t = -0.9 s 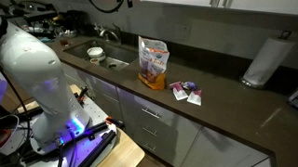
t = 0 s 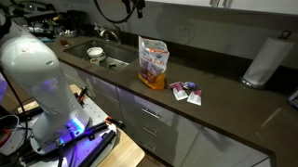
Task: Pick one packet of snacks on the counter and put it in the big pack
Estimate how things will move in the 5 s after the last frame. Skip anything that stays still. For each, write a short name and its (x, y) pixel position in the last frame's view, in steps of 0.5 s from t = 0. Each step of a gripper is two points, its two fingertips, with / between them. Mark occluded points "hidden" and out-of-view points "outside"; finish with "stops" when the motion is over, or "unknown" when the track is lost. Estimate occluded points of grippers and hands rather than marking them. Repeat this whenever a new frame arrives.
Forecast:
pink and white snack packet: (195, 97) (195, 97) (195, 97) (195, 97) (195, 97) (195, 97) (195, 97) (195, 97) (195, 97) (196, 95) (200, 89)
gripper: (140, 18)/(130, 14) (166, 31)/(156, 27) (182, 48)/(173, 42) (190, 69)/(181, 62) (188, 85)/(182, 76) (190, 91)/(184, 82) (194, 91)/(187, 82) (199, 98)/(191, 89) (200, 100)/(194, 94) (199, 98)/(197, 96) (202, 90)/(202, 89)

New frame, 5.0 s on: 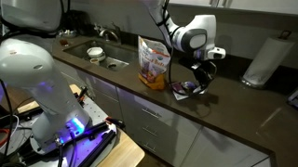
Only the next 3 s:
pink and white snack packet: (200, 89) (197, 73) (183, 51) (173, 49) (163, 47) (154, 45) hidden
gripper: (202, 90)/(202, 89) (200, 74)/(199, 74) (185, 51)/(185, 51) (163, 33)/(162, 33) (152, 35)/(151, 35) (155, 44)/(151, 42) (171, 39)/(160, 36)

